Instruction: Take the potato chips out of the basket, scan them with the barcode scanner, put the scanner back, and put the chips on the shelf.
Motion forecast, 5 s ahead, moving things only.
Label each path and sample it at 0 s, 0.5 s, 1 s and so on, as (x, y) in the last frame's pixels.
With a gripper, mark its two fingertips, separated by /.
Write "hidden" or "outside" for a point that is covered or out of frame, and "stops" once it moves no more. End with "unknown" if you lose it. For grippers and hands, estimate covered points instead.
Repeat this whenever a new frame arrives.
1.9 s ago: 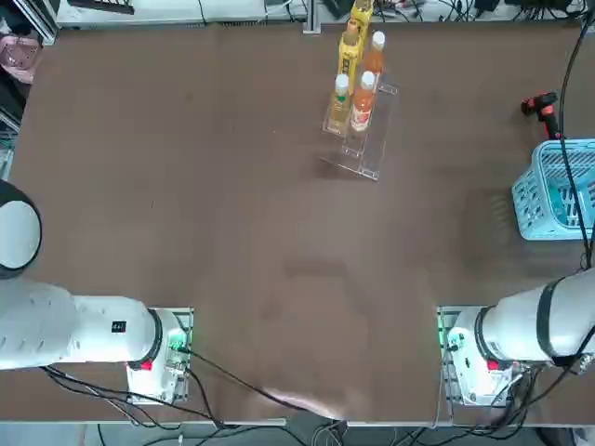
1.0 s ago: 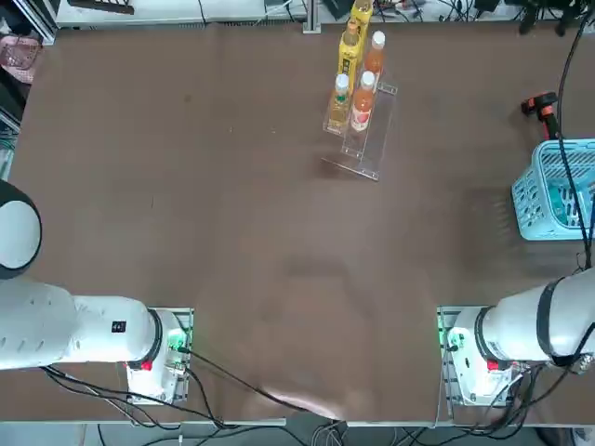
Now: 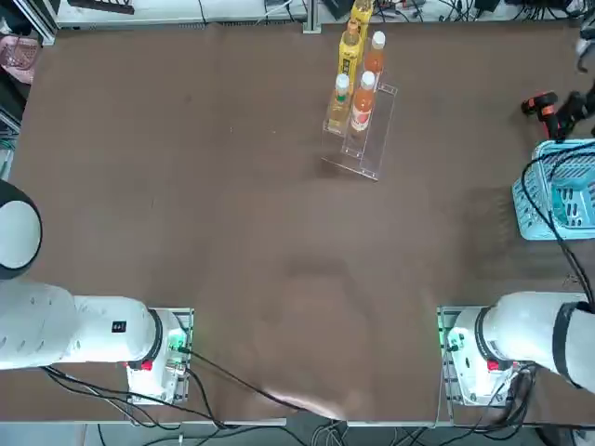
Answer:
right gripper: (559, 139)/(580, 123) (559, 157)/(581, 148) (558, 174)/(582, 170) (557, 186)/(583, 184) (554, 190)/(584, 190) (552, 197)/(581, 197) (551, 202)/(578, 202) (551, 205)/(577, 205) (551, 207)/(575, 207) stops

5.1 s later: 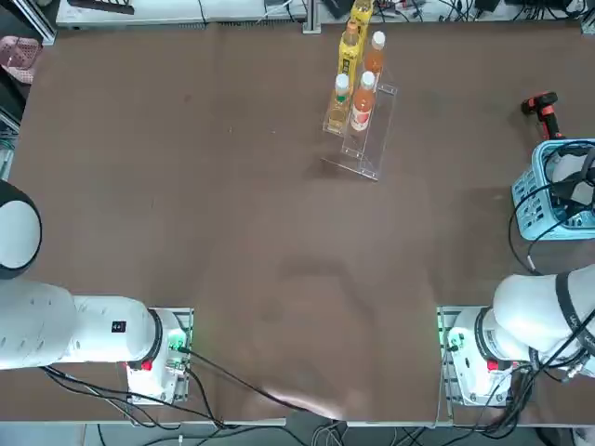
teal potato chip bag: (561, 203) (561, 203) (561, 203) (561, 203) (561, 203) (561, 203) (562, 203) (567, 202) (573, 200) (581, 197) (588, 179)
right gripper: (551, 209)/(572, 211) (551, 209)/(572, 211) (553, 209)/(569, 211) (556, 209)/(565, 210) (557, 209)/(564, 210) (557, 208)/(564, 209) (558, 205)/(564, 206) (560, 203)/(567, 205) (566, 201)/(572, 203) (573, 197)/(580, 199) (580, 181)/(587, 183)

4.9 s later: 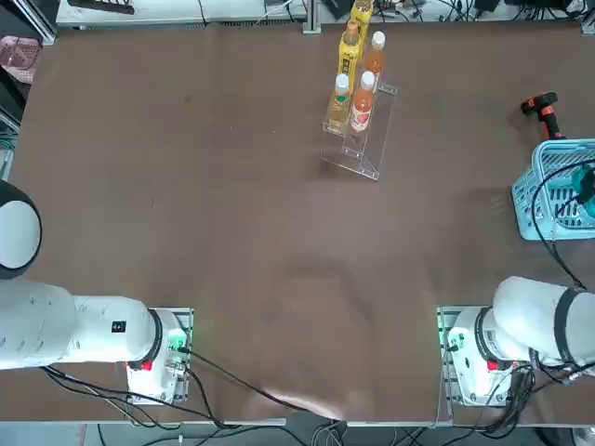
teal potato chip bag: (588, 190) (588, 145) (529, 124) (479, 124) (452, 143) (443, 156) (440, 162) stops
right gripper: (580, 190)/(587, 193) (579, 151)/(587, 153) (522, 127)/(529, 129) (474, 126)/(481, 127) (447, 145)/(455, 146) (439, 157)/(446, 158) (435, 163)/(445, 164) (429, 165)/(451, 167) (459, 148)/(483, 149) (489, 130)/(516, 131) (516, 118)/(544, 116)

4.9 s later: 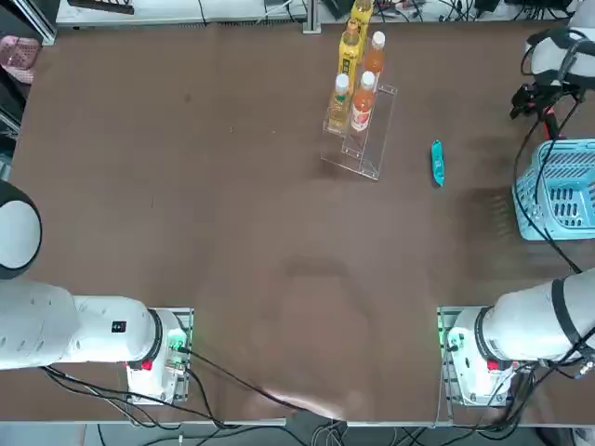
black and red barcode scanner: (544, 113) (544, 113) (544, 113) (544, 113) (544, 114) (544, 114) (545, 114) (543, 113) (540, 104) (536, 90) (526, 81)
right gripper: (512, 117)/(540, 117) (529, 119)/(554, 115) (539, 123)/(561, 115) (540, 128)/(562, 118) (540, 130)/(561, 120) (540, 132)/(560, 121) (539, 134)/(558, 123) (538, 133)/(555, 121) (535, 123)/(552, 112) (531, 107)/(548, 97) (519, 98)/(537, 89)

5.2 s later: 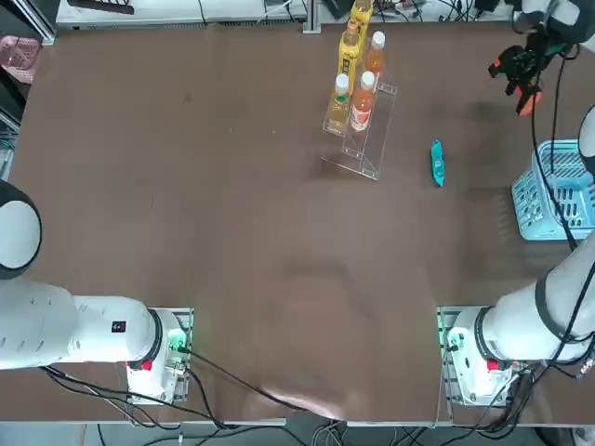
black and red barcode scanner: (517, 77) (482, 92) (472, 111) (460, 131) (448, 150) (435, 170) (431, 176) (433, 174) (447, 155) (474, 121) (535, 95)
right gripper: (509, 94)/(529, 87) (473, 106)/(490, 103) (463, 124)/(481, 123) (452, 141)/(469, 141) (439, 158)/(455, 158) (427, 177)/(443, 178) (424, 182)/(441, 183) (425, 180)/(442, 181) (438, 164)/(455, 164) (464, 132)/(482, 132) (524, 109)/(544, 105)

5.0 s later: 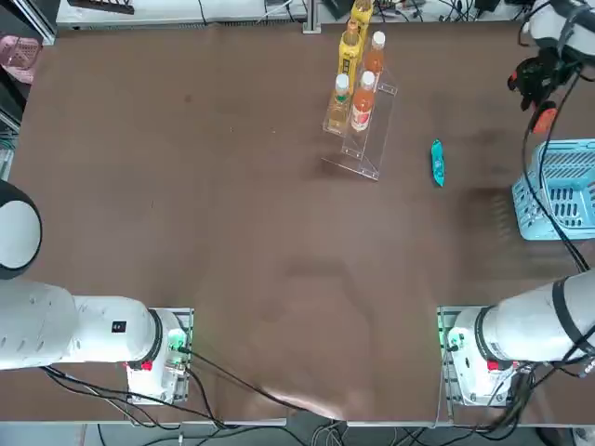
black and red barcode scanner: (535, 95) (566, 84) (566, 98) (562, 109) (556, 115) (549, 122) stops
right gripper: (524, 109)/(544, 105) (557, 101)/(575, 94) (557, 116)/(576, 107) (555, 126)/(574, 117) (550, 132)/(568, 123) (545, 138)/(562, 128) (547, 124)/(567, 117) (550, 111)/(571, 106) (526, 99)/(549, 94) (493, 88)/(520, 83) (454, 108)/(481, 105)

